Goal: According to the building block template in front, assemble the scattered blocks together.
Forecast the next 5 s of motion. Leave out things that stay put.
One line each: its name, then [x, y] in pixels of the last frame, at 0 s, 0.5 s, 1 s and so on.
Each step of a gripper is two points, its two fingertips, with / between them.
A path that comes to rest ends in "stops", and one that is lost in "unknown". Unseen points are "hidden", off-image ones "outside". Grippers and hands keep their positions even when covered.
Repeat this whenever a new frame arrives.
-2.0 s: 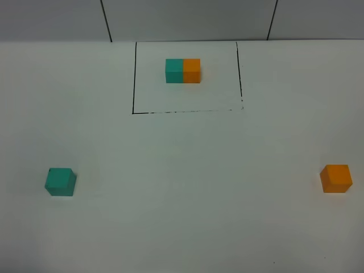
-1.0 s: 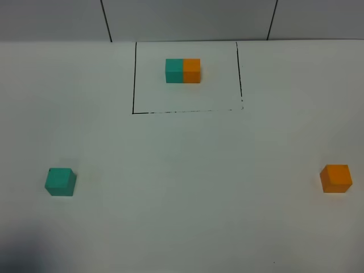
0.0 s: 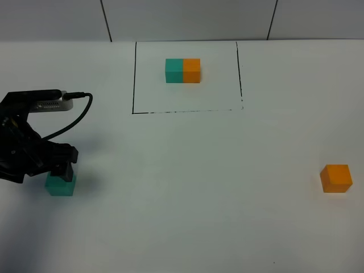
teal cube: [60, 182] [60, 182] [60, 182] [59, 181] [99, 167] [159, 146] [173, 149] [187, 151] [189, 152] stops
left gripper: [69, 181]/[20, 182] [73, 179]/[26, 180] [75, 185]/[33, 186] [71, 189]/[42, 189] [104, 178]/[91, 172] [155, 158]/[160, 143] [170, 161]/[174, 146] [186, 164]/[187, 148] [189, 162]/[193, 146] [178, 153]/[183, 138] [122, 127]/[116, 110]

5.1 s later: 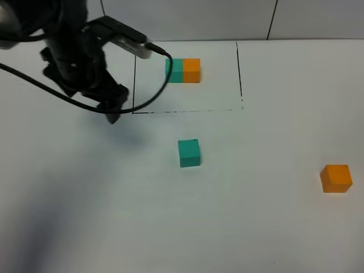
left gripper: [113, 122]/[106, 106] [6, 133]/[4, 124] outside outside outside outside outside outside outside outside outside

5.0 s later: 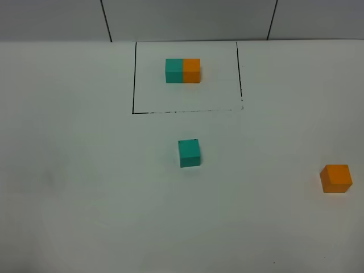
orange cube: [336, 179] [336, 179] [336, 179] [336, 179] [336, 179] [325, 176] [285, 166] [245, 155] [221, 148] [218, 148] [214, 150]
right gripper: outside outside [322, 184]/[363, 187] [315, 179]/[361, 183] [314, 186]/[356, 188] [316, 188]/[338, 187] [284, 178]/[296, 172] [251, 169]/[253, 156] [232, 163]/[227, 146] [230, 163]/[225, 146] [226, 165]/[221, 148]

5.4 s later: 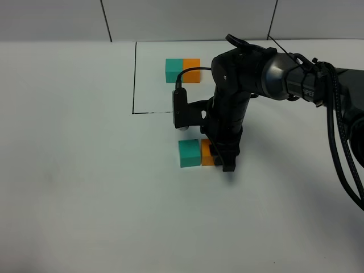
right gripper: [223, 167]/[218, 150] [222, 168]/[217, 151] [222, 168]/[217, 151] [221, 164]/[216, 144] [239, 128]/[238, 113] [307, 63]/[320, 55] [342, 68]/[361, 66] outside outside outside outside

